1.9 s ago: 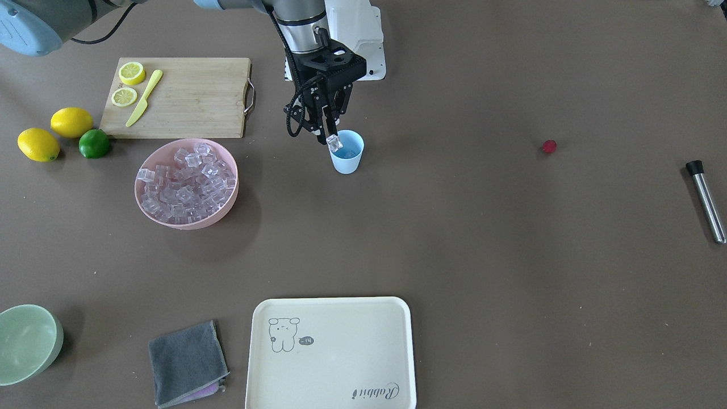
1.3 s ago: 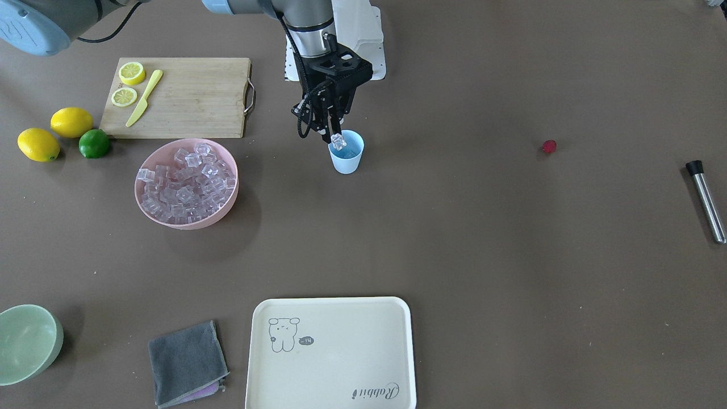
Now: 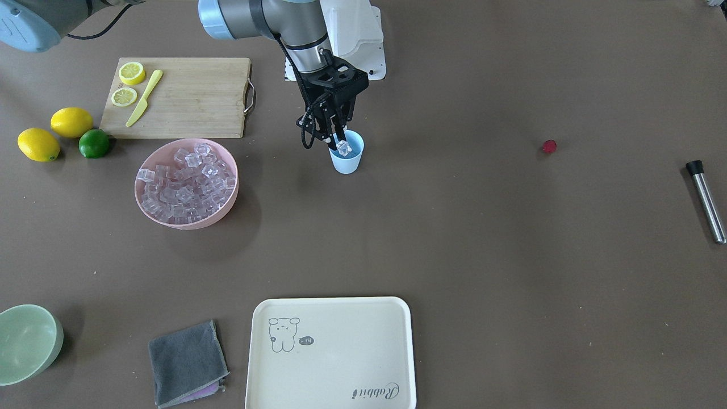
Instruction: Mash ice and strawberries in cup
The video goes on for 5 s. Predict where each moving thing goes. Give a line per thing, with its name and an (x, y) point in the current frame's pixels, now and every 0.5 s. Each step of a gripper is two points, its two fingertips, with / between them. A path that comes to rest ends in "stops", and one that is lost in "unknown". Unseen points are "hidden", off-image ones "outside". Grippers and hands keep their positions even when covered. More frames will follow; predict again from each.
robot's left gripper: outside outside outside outside outside outside outside outside/(712, 194) (694, 215)/(644, 202) (608, 208)/(564, 196) (558, 186)/(520, 174)
robot's right gripper: (343, 144)/(335, 150) (345, 140)/(337, 146) (345, 139)/(337, 145) (346, 138)/(338, 143) (353, 129)/(331, 145) (343, 129)/(307, 155) (264, 157)/(215, 186) (186, 177)/(129, 204) (101, 190)/(38, 212) (58, 198)/outside (45, 198)/outside

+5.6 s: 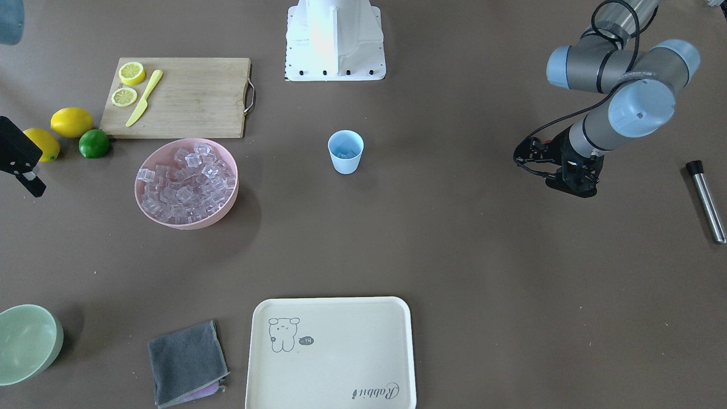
robot's left gripper: (556, 174)/(520, 162) (554, 165)/(520, 153) (571, 163)/(538, 149) (570, 162)/(539, 147) (567, 157)/(538, 142) (568, 151)/(541, 136) (561, 151)/(540, 139) (558, 152)/(537, 140) (560, 151)/(540, 139) (553, 148)/(542, 141) (551, 147)/(540, 141)
robot's right gripper: (36, 191)/outside (30, 198)/outside (34, 204)/outside (36, 206)/outside stops

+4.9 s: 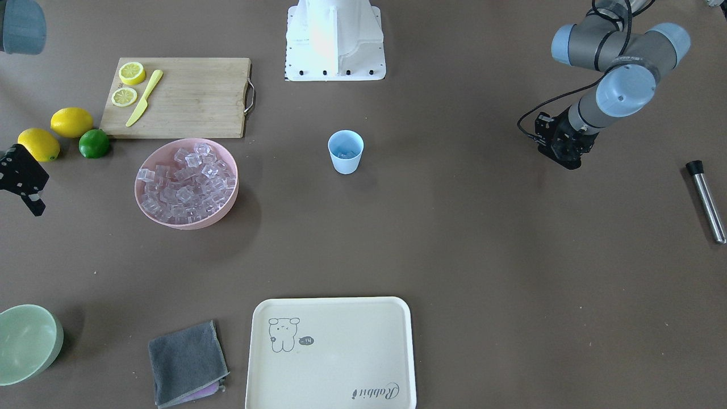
red strawberry: hidden hidden hidden (475, 185) (441, 174) (406, 160) (376, 145) (363, 143) (351, 140) stops
robot's left gripper: (553, 146)/(542, 139) (538, 163)/(527, 155) (511, 184)/(499, 175) (478, 194)/(465, 184) (448, 189)/(436, 177) (403, 166)/(393, 154) (375, 154)/(367, 141) (358, 147)/(352, 134) (346, 144)/(340, 132) (343, 145)/(337, 132) (342, 144)/(335, 128)

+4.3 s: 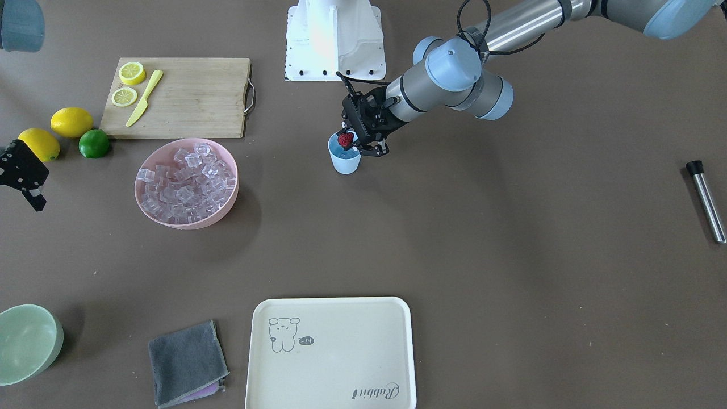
robot's left gripper: (345, 147)/(339, 134) (341, 143)/(335, 130) (346, 150)/(335, 125) (372, 173)/(357, 145) (486, 220)/(459, 189) (659, 228)/(619, 201) outside outside outside outside outside/(718, 227)
robot's right gripper: (37, 206)/outside (36, 206)/outside (34, 203)/outside (39, 197)/outside (56, 188)/outside (58, 186)/outside (35, 199)/outside (0, 204)/outside outside outside outside

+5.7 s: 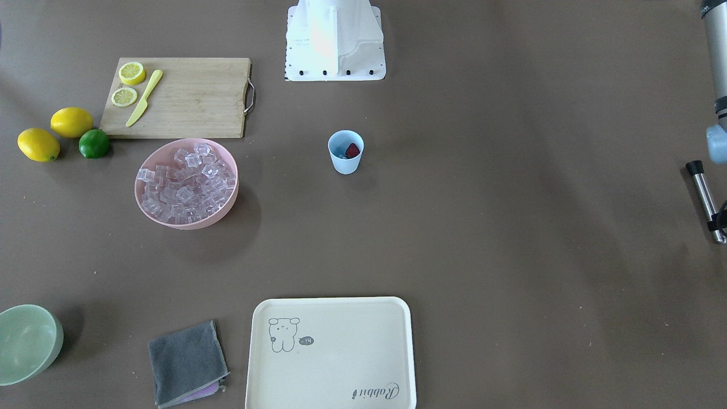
steel muddler with black tip: (705, 201) (705, 201) (705, 201) (705, 201) (706, 202) (707, 206) (709, 227) (711, 248) (690, 262) (597, 253) (505, 245)
robot's left gripper: outside/(713, 227) outside/(711, 228) outside/(708, 229) outside/(705, 228) outside/(706, 227) (725, 230)/(713, 230) outside outside (722, 311)/(705, 306) (597, 306)/(581, 296) (508, 273)/(494, 260)
robot's right gripper: outside outside outside outside outside outside outside outside (5, 201)/outside (4, 198)/outside (2, 205)/outside

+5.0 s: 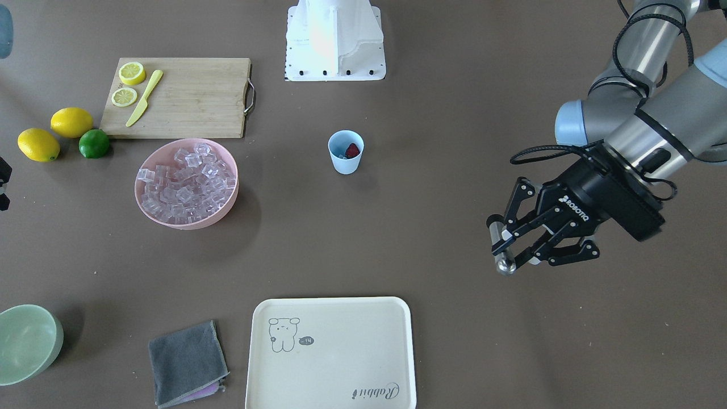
steel muddler with black tip: (500, 244) (448, 200) (396, 156) (377, 137) (363, 123) (361, 123) (359, 124) (355, 122) (350, 120) stops
robot's left gripper: (503, 270)/(489, 257) (428, 218)/(417, 203) (390, 169)/(383, 152) (353, 126)/(349, 110) (365, 134)/(361, 118) (367, 135)/(362, 120) (362, 122)/(358, 108) (352, 116)/(348, 102) stops
robot's right gripper: (2, 206)/outside (1, 218)/outside outside outside outside outside outside outside stops

